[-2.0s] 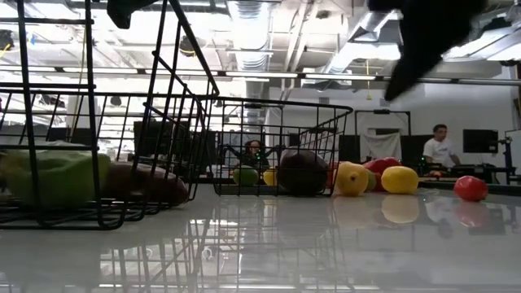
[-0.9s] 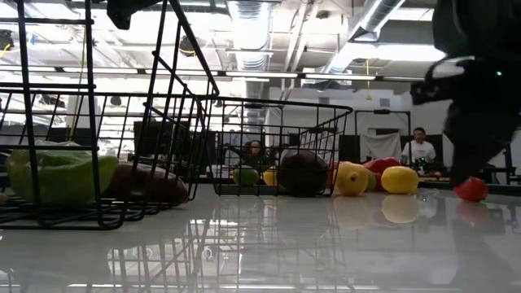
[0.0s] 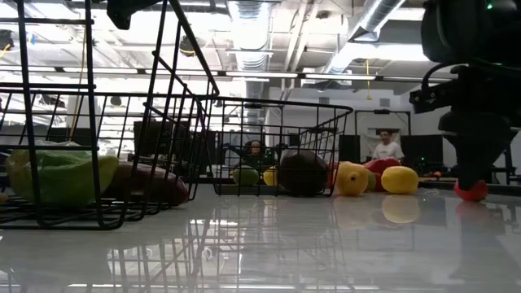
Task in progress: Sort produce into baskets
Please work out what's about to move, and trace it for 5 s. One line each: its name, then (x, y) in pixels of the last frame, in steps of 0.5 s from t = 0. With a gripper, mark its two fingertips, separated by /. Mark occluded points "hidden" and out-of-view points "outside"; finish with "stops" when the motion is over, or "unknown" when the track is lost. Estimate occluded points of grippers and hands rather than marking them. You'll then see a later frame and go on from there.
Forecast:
small red apple: (471, 189) (469, 189) (452, 175) (427, 154) hidden hidden (115, 190) stops
green lettuce: (60, 174) (60, 174) (60, 174) (60, 174) (57, 175) (50, 176) (45, 177) stops
robot's left gripper: outside outside outside outside outside outside outside outside outside (181, 34)/(165, 12) (154, 51)/(105, 25)
robot's right gripper: (463, 188)/(475, 176) (464, 191)/(474, 184) (470, 193)/(474, 188) (358, 71)/(360, 88) outside outside/(174, 1) outside/(182, 34) outside/(188, 24) outside/(204, 28) (337, 11)/(338, 26) (384, 55)/(384, 64)

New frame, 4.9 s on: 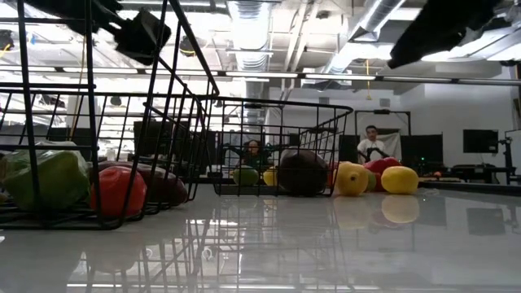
small red apple: (118, 191) (118, 191) (114, 192) (110, 193) (109, 194) (108, 194) (123, 195) (148, 195) (140, 194) (127, 196) (117, 197)
black wire basket: (85, 118) (85, 118) (84, 119) (82, 119) (81, 120) (81, 120) (93, 119) (107, 118) (95, 118) (90, 120) (86, 122)
green lettuce: (45, 177) (45, 177) (45, 177) (40, 177) (37, 177) (36, 177) (46, 179) (64, 171) (59, 170) (42, 172) (27, 174)
purple sweet potato: (140, 184) (140, 184) (138, 184) (136, 184) (136, 184) (136, 184) (142, 183) (145, 180) (130, 183) (119, 185) (110, 187)
robot's left gripper: (156, 50)/(108, 25) (152, 85)/(99, 59) (140, 147)/(87, 150) (145, 93)/(112, 80) (125, 128)/(83, 116) (155, 132)/(116, 137) (145, 140)/(98, 138) (135, 165)/(88, 166) (108, 183)/(64, 186) (85, 177)/(34, 183) (137, 73)/(97, 66)
robot's right gripper: (390, 56)/(389, 67) (370, 64)/(373, 68) (373, 50)/(375, 55) stops

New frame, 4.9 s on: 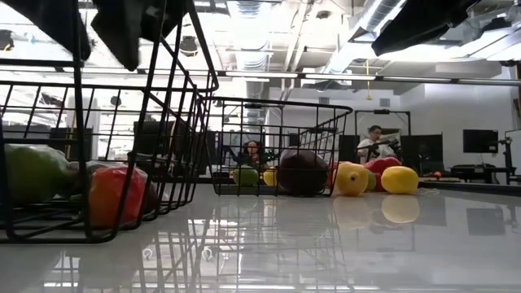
small red apple: (116, 197) (117, 196) (118, 194) (118, 195) (98, 194) (100, 87) (131, 13) (250, 84) (266, 178) (270, 178) (274, 178)
black wire basket: (86, 121) (85, 123) (84, 124) (83, 125) (75, 123) (73, 122) stops
green lettuce: (29, 174) (20, 175) (10, 176) (0, 178) hidden hidden (8, 176) stops
purple sweet potato: (111, 187) (109, 187) (107, 187) (103, 186) (84, 186) stops
robot's left gripper: (131, 73)/(92, 67) (152, 85)/(111, 71) (144, 178)/(57, 182) (158, 194)/(86, 210) (134, 211)/(86, 223) (78, 174)/(30, 175) outside (258, 78)/(259, 77) (269, 34)/(272, 26) outside outside
robot's right gripper: (374, 48)/(376, 54) (373, 48)/(376, 54) (373, 57)/(376, 61) (372, 58)/(376, 62) (372, 58)/(376, 62) (372, 58)/(376, 62) (372, 57)/(375, 61) (371, 55)/(375, 60) (366, 76)/(373, 81) (371, 133)/(384, 130) (372, 155)/(397, 153)

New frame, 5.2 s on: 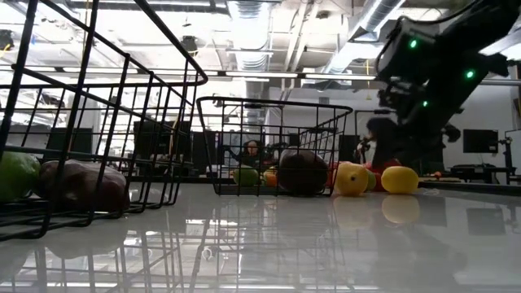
yellow lemon: (400, 180) (411, 178) (405, 157) (324, 63) (283, 130) (258, 168) (252, 175) stops
dull green round fruit: (366, 181) (366, 181) (366, 181) (366, 181) (366, 181) (366, 181) (366, 181) (366, 181) (363, 173) (350, 132) (337, 92)
robot's right gripper: (372, 167)/(400, 164) (383, 192)/(409, 187) (386, 174)/(408, 172) (297, 58)/(314, 76) (268, 71)/(287, 83) (328, 90)/(348, 94) (365, 154)/(391, 153) (346, 172)/(375, 175) (350, 186)/(376, 186) (358, 170)/(375, 170) (335, 102)/(347, 112)

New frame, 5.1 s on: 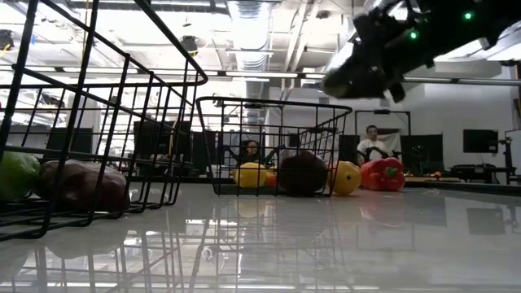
dull green round fruit: (335, 84) (308, 90) (278, 149) (230, 178) stops
large orange-yellow lemon: (344, 178) (344, 178) (344, 178) (344, 178) (342, 178) (340, 178) (341, 178) (344, 178) (346, 178) (350, 137) (354, 84)
robot's right gripper: (326, 86)/(337, 98) (298, 89)/(310, 102) (326, 101)/(341, 111) (364, 145)/(376, 149) (350, 163)/(363, 164) (344, 170)/(357, 170) (334, 178)/(344, 172) (330, 179)/(335, 176) (334, 181)/(337, 178) (356, 170)/(359, 171) (349, 82)/(359, 96)

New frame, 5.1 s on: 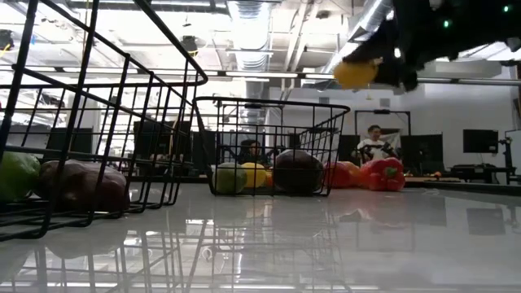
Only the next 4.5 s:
large orange-yellow lemon: (355, 74) (321, 92) (282, 175) stops
robot's right gripper: (344, 61)/(352, 80) (310, 63)/(322, 84) (347, 99)/(371, 104) (359, 150)/(389, 147) (366, 179)/(396, 172) (371, 184)/(394, 177) (372, 162)/(384, 159) (370, 164)/(380, 155) (365, 183)/(366, 165) (358, 182)/(359, 168)

